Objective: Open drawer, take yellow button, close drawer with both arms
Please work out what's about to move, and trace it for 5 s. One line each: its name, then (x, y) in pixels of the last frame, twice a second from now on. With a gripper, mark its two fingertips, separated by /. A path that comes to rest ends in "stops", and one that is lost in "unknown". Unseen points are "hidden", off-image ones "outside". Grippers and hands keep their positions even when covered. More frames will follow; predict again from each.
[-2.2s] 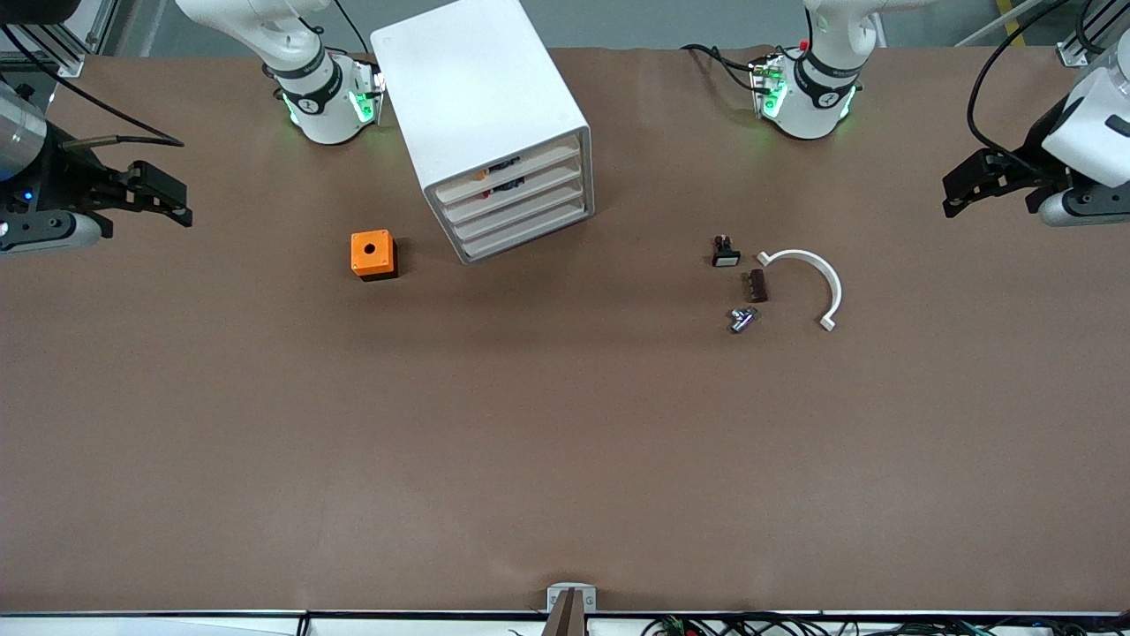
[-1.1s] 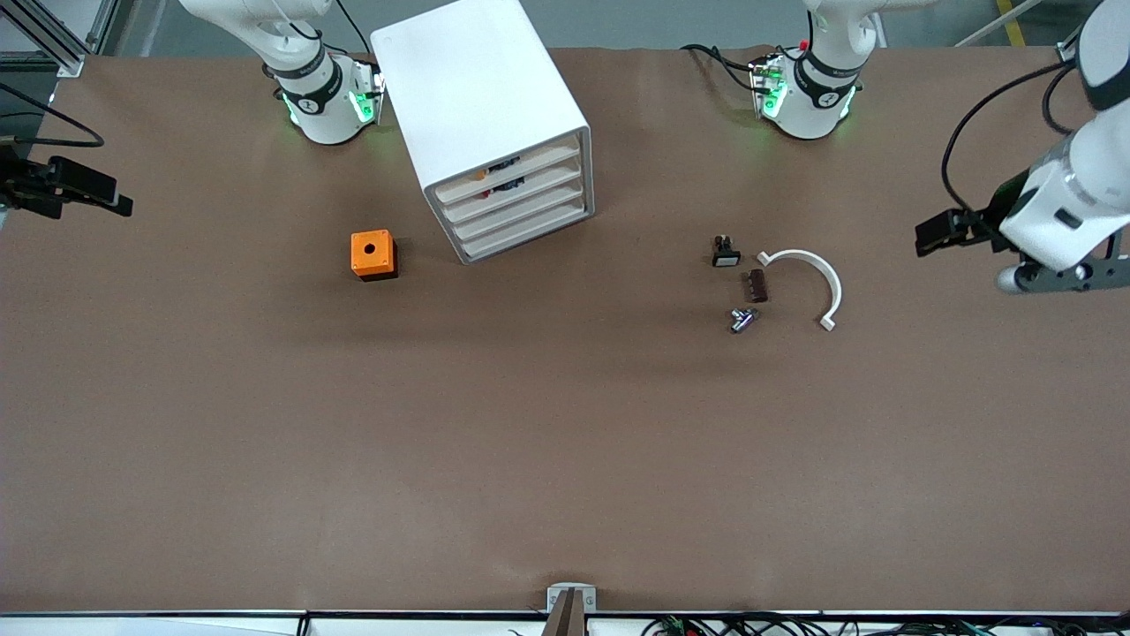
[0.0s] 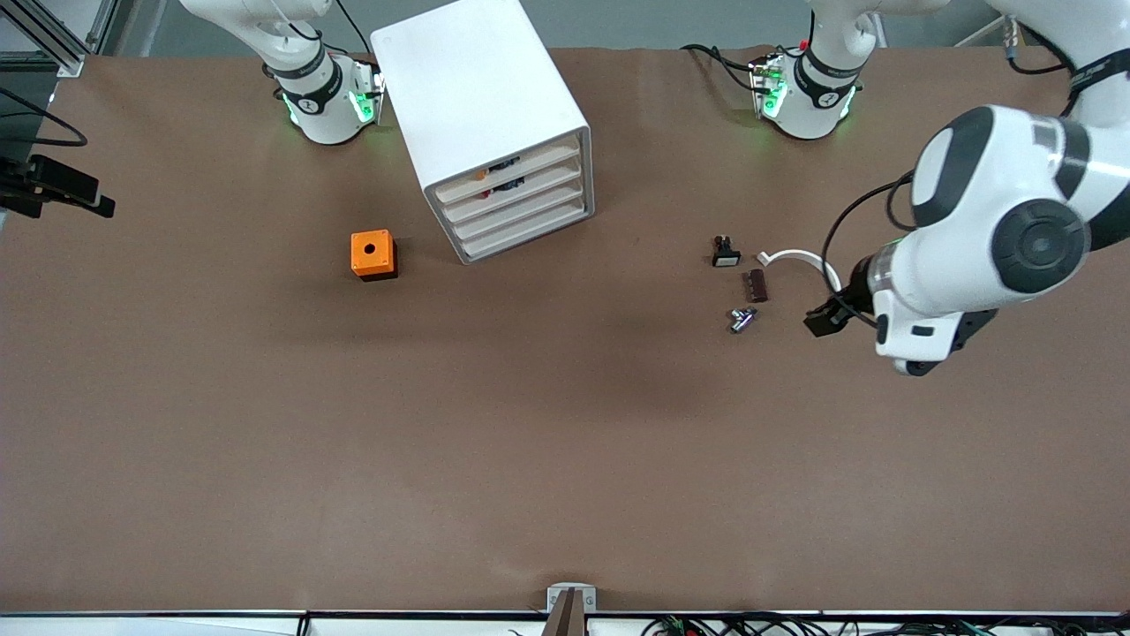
white drawer: (486, 110) (486, 110) (486, 110) (486, 110) (486, 110) (486, 110) (486, 110) (496, 134) (514, 177) (518, 190) (519, 193)
yellow button with black body: (500, 168) (500, 168) (500, 168) (500, 168) (500, 168) (500, 168) (500, 168) (510, 185) (526, 216) (531, 229) (531, 231)
robot's left gripper: (813, 317)/(859, 277) (740, 316)/(758, 260) (655, 287)/(661, 231) (598, 247)/(599, 198) (564, 202)/(561, 170) (543, 183)/(540, 157) (537, 171)/(534, 152) (541, 179)/(539, 173) (567, 221)/(565, 215) (574, 243)/(571, 228) (618, 291)/(611, 247)
robot's right gripper: (43, 210)/(110, 210) (34, 209)/(103, 208) (17, 206)/(88, 205) (8, 212)/(82, 214) (14, 243)/(86, 247) (56, 256)/(125, 263) (53, 251)/(123, 260) (49, 250)/(119, 260) (76, 239)/(144, 253) (215, 199)/(270, 234) (355, 158)/(398, 205)

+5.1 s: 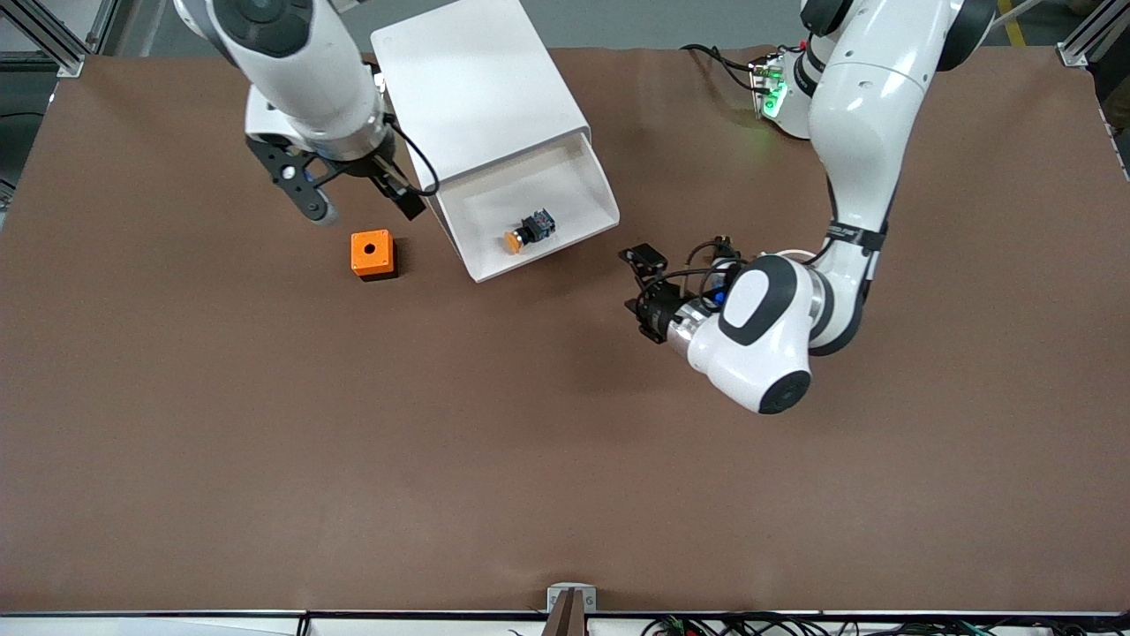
yellow button with black body: (531, 231) (531, 231) (531, 231) (531, 231) (531, 231) (524, 233) (507, 233) (397, 239) (217, 267) (124, 301) (118, 326)
robot's left gripper: (631, 301)/(626, 255) (723, 339)/(742, 282) (767, 348)/(800, 296) (820, 315)/(859, 263) (842, 318)/(889, 273) (832, 315)/(880, 271) (832, 315)/(879, 271) (815, 312)/(864, 270) (719, 311)/(774, 279) (649, 304)/(704, 280) (580, 289)/(634, 274)
robot's right gripper: (372, 160)/(413, 207) (461, 182)/(491, 231) (493, 205)/(518, 253) (512, 204)/(538, 249) (513, 203)/(539, 248) (520, 218)/(532, 238) (518, 218)/(530, 238) (404, 215)/(423, 236) (179, 254)/(207, 265) (96, 300)/(124, 305) (107, 327)/(132, 329)

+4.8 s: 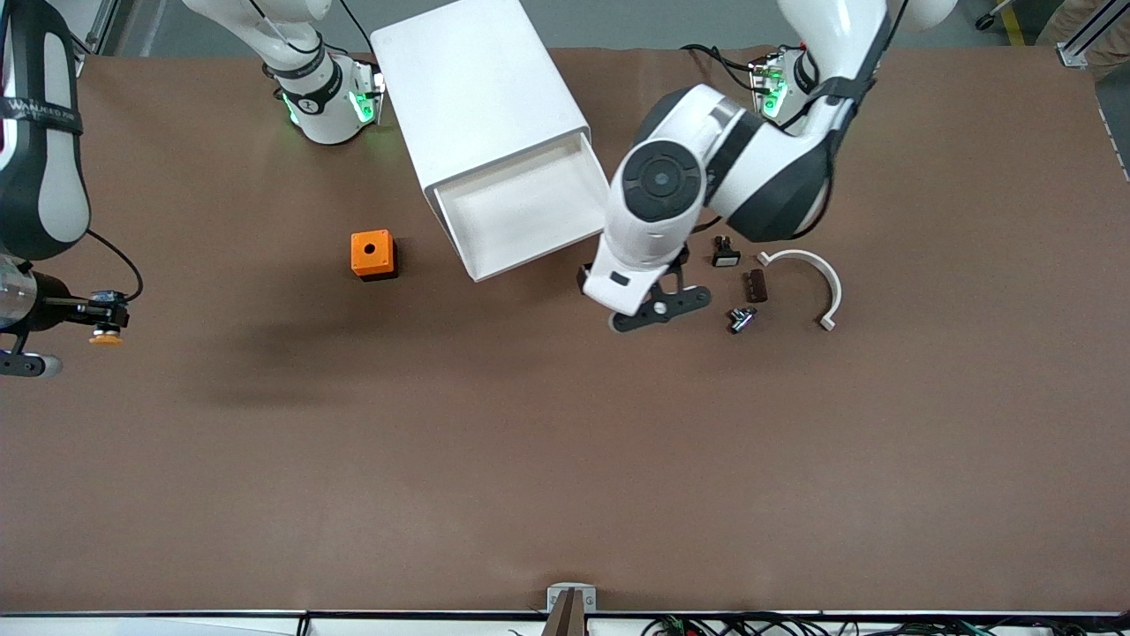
white drawer: (519, 193) (519, 193) (517, 187) (508, 165) (499, 143) (494, 131) (490, 121) (486, 111) stops
yellow button with black body: (108, 318) (134, 338) (157, 353) (168, 358) (180, 363) stops
robot's left gripper: (601, 288)/(656, 270) (558, 288)/(611, 277) (526, 257)/(579, 252) (513, 236)/(565, 234) (503, 217)/(554, 215) (493, 199)/(543, 196) (500, 210)/(550, 201) (592, 309)/(642, 288) (720, 367)/(773, 342) (828, 367)/(889, 346) (918, 314)/(990, 302)
robot's right gripper: (94, 317)/(121, 320) (121, 336)/(145, 338) (147, 354)/(169, 357) (167, 363)/(188, 365) (144, 353)/(190, 359) (101, 326)/(160, 330) (116, 273)/(180, 280) (62, 228)/(135, 235) (31, 228)/(109, 230) stops

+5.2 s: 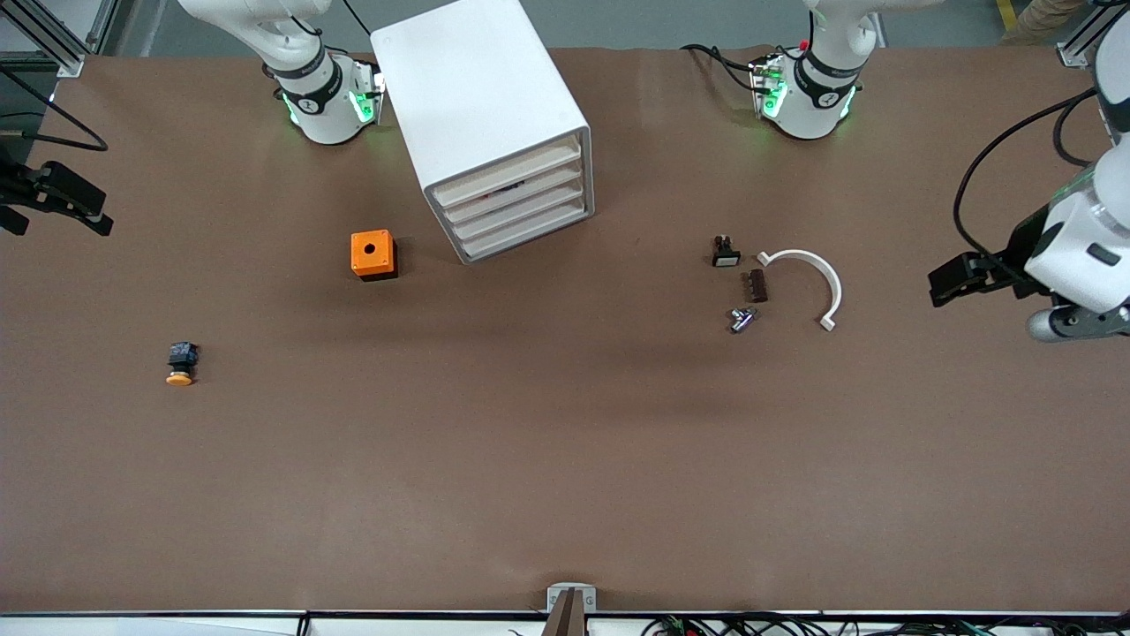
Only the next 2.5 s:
robot's left gripper: (938, 299)/(1013, 291) (946, 220)/(1024, 214) (939, 181)/(1016, 175) (935, 183)/(1010, 178) (945, 191)/(1022, 184) (950, 194)/(1026, 186)

